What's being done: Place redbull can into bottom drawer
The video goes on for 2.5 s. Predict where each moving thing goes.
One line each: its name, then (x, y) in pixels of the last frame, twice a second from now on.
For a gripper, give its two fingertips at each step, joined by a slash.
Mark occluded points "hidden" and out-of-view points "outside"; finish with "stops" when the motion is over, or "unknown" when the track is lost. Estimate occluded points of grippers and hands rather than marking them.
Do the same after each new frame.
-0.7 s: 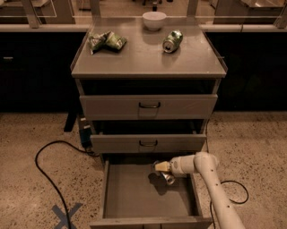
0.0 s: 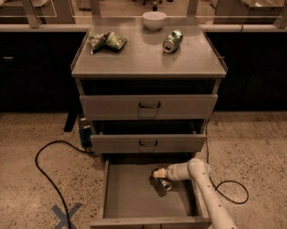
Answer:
silver Red Bull can: (162, 179) (161, 182) (160, 183) (157, 186) (153, 187) (154, 187)
robot gripper: (154, 174)/(155, 178) (153, 175)/(154, 180) (152, 177)/(153, 182) (151, 180)/(152, 184) (148, 181)/(149, 186) (148, 181)/(149, 186)

